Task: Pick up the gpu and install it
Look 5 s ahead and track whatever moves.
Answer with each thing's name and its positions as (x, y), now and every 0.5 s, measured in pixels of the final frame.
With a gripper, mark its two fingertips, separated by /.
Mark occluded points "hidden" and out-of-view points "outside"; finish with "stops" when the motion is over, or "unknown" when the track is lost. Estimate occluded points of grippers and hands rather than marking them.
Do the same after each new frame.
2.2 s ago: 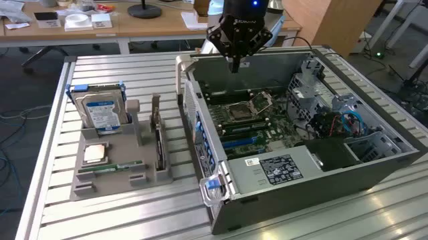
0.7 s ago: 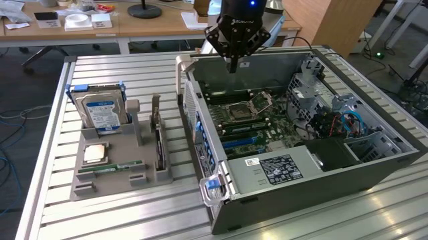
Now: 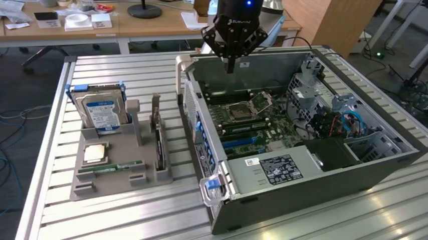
gripper: (228, 71)/(227, 71) (226, 71)/(226, 71) (222, 71)/(222, 71) (218, 72)/(218, 72) (214, 72)/(214, 72) (209, 73)/(209, 73) (204, 73)/(203, 73) (197, 74)/(197, 74) (190, 75)/(190, 75) (183, 75)/(183, 75) (178, 76)/(177, 76)

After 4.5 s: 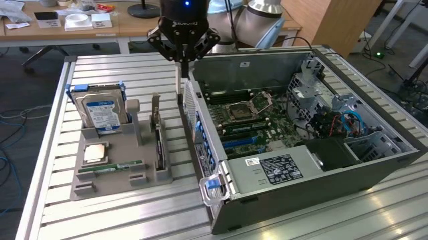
gripper: (183, 75)/(183, 75) (178, 76)/(177, 76) (177, 76)/(177, 76) (177, 76)/(177, 76) (177, 76)/(177, 76) (173, 77)/(173, 77) (168, 77)/(168, 77) (168, 77)/(167, 77) (168, 77)/(167, 77) (167, 77)/(167, 77) (161, 78)/(161, 78)

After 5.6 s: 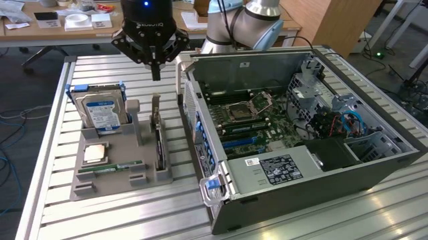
gripper: (156, 78)/(155, 78) (153, 78)/(153, 78) (153, 78)/(153, 78) (153, 80)/(153, 80) (153, 82)/(153, 82) (153, 84)/(153, 84) (153, 87)/(153, 87) (153, 90)/(153, 90) (153, 92)/(153, 92) stops

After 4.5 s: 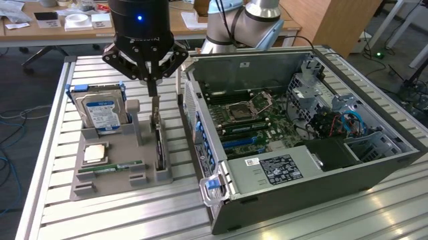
gripper: (153, 94)/(153, 94) (153, 94)/(153, 94) (153, 94)/(153, 94) (153, 95)/(153, 95) (153, 95)/(153, 95) (153, 95)/(153, 95) (153, 95)/(153, 95) (158, 95)/(149, 95) (162, 94)/(144, 95) (162, 95)/(144, 96) (162, 98)/(144, 99)

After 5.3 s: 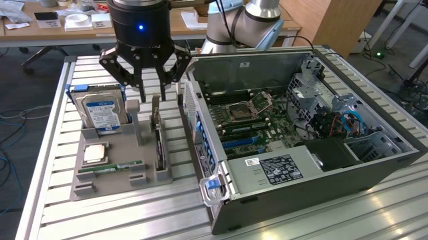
gripper: (162, 98)/(145, 99) (162, 99)/(145, 100) (163, 101)/(145, 103) (163, 104)/(145, 106) (163, 109)/(146, 110) (163, 112)/(147, 114) (164, 115)/(147, 116) (164, 115)/(147, 117) (164, 116)/(147, 117) (164, 117)/(147, 119) (164, 119)/(148, 121)

